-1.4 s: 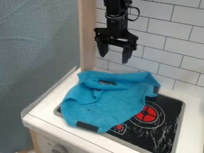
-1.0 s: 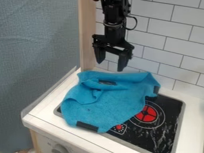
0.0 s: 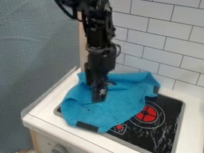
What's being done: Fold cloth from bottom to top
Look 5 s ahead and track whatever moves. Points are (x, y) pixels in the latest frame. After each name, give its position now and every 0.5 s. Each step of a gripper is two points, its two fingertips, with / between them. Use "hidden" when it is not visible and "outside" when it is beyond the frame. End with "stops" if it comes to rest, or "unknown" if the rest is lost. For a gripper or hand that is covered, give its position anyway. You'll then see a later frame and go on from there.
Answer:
blue cloth: (107, 98) (107, 98) (107, 98) (107, 98) (107, 97) (107, 96) (108, 94) (110, 89) (113, 85) stops
black robot gripper: (92, 88)/(98, 102) (93, 104)/(90, 120) (94, 118)/(85, 136) (95, 120)/(88, 137) (95, 122)/(91, 130) (94, 124)/(92, 127) (94, 116)/(93, 119) (95, 96)/(95, 99) (96, 76)/(97, 79) (96, 73)/(98, 76) (95, 76)/(97, 79)

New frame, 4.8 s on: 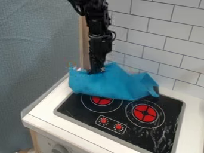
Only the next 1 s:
black robot gripper: (97, 72)/(98, 74) (95, 78)/(96, 80) (95, 76)/(97, 82)

